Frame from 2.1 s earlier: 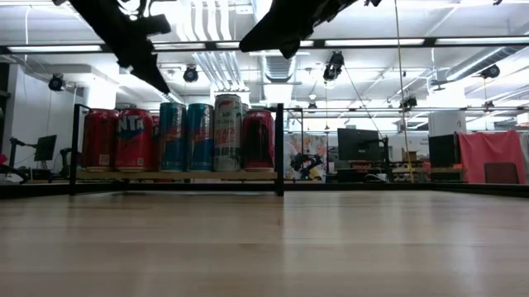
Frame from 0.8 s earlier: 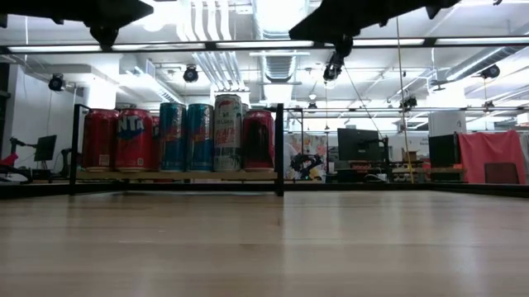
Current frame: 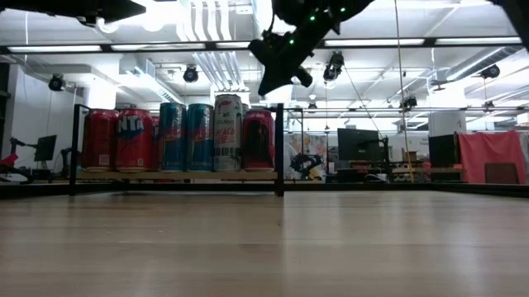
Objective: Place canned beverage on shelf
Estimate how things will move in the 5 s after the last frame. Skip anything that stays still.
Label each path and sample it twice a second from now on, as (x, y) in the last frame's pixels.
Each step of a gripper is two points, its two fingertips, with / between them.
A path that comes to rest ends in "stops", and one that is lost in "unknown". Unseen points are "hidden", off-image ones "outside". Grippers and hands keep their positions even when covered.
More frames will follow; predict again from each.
robot's right gripper: (259, 93)/(259, 93) (253, 99)/(253, 99) (249, 114)/(249, 114) (245, 109)/(245, 109) (254, 104)/(254, 104) (249, 116)/(249, 116) (247, 109)/(247, 109) (236, 93)/(236, 93) (233, 109)/(233, 109) (234, 109)/(234, 109) (239, 101)/(240, 101)

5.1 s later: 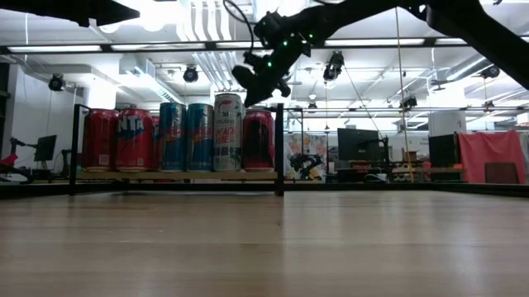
robot's left gripper: (141, 15)/(141, 15) (142, 15)/(142, 15) (142, 16)/(142, 16) (142, 16)/(142, 16) (142, 16)/(142, 16) (142, 15)/(142, 15) (157, 34)/(157, 34) (129, 74)/(129, 74) (133, 89)/(133, 89) (134, 96)/(134, 96) (138, 105)/(138, 105)
robot's right gripper: (244, 106)/(244, 106) (244, 118)/(244, 118) (245, 102)/(245, 102) (230, 83)/(230, 83) (248, 94)/(248, 94) (260, 95)/(260, 95) (286, 49)/(286, 49) (308, 13)/(308, 13) (329, 9)/(329, 9) (328, 15)/(328, 15) (326, 15)/(326, 16)

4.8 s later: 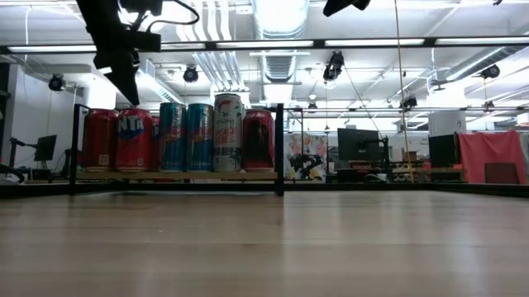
robot's left gripper: (135, 104)/(135, 104) (140, 105)/(140, 105) (141, 107)/(141, 107) (144, 109)/(144, 109) (146, 104)/(146, 104) (129, 104)/(129, 104) (139, 104)/(139, 104) (145, 111)/(145, 111) (147, 103)/(147, 103) (163, 54)/(163, 54) (149, 31)/(149, 31)
robot's right gripper: (326, 16)/(326, 16) (326, 15)/(326, 16) (326, 15)/(326, 15) (326, 15)/(326, 15) (325, 15)/(325, 15) (325, 15)/(325, 15) (323, 16)/(323, 16) (324, 22)/(324, 22) (324, 22)/(324, 22) (309, 25)/(309, 25) (336, 16)/(336, 16)

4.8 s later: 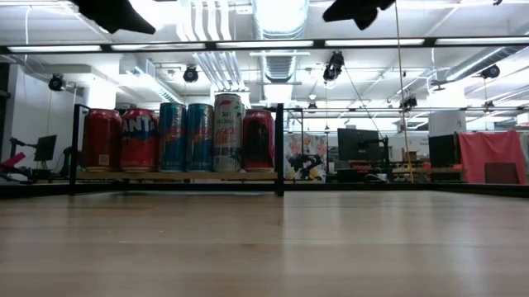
robot's left gripper: (154, 30)/(154, 30) (148, 33)/(148, 33) (139, 44)/(139, 44) (134, 53)/(134, 53) (132, 76)/(132, 76) (130, 83)/(130, 83) (132, 93)/(132, 93) stops
robot's right gripper: (322, 20)/(322, 20) (351, 23)/(351, 24) (368, 39)/(368, 39) (388, 44)/(388, 44) (407, 65)/(407, 65) (409, 97)/(409, 97) stops

